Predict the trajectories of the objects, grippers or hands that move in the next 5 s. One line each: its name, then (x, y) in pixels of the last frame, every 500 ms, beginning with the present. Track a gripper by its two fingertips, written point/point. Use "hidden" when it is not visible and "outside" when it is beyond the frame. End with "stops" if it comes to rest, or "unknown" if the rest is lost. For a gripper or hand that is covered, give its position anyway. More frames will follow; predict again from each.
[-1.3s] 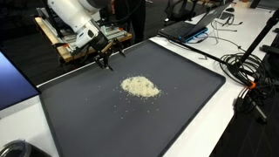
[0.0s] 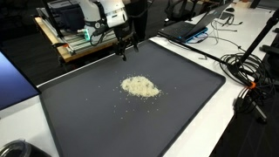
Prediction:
gripper: (126, 61)/(137, 53) (126, 62)/(137, 55) (125, 62)/(135, 57) (134, 57)/(140, 54) (139, 52)/(142, 52) (148, 49)/(148, 50) (158, 52)/(155, 53) (164, 61)/(159, 60) (166, 69)/(160, 66) (164, 71)/(157, 66) (162, 72)/(155, 65)

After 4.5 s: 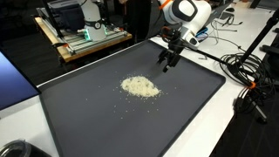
gripper: (164, 71)/(157, 66) (162, 72)/(156, 65) (161, 74)/(155, 67) (160, 76)/(154, 68) (160, 75)/(155, 66) (157, 72)/(155, 62) (150, 64)/(151, 54) (136, 55)/(141, 45) (124, 41)/(133, 32) (123, 32)/(133, 24) (121, 31)/(131, 25)

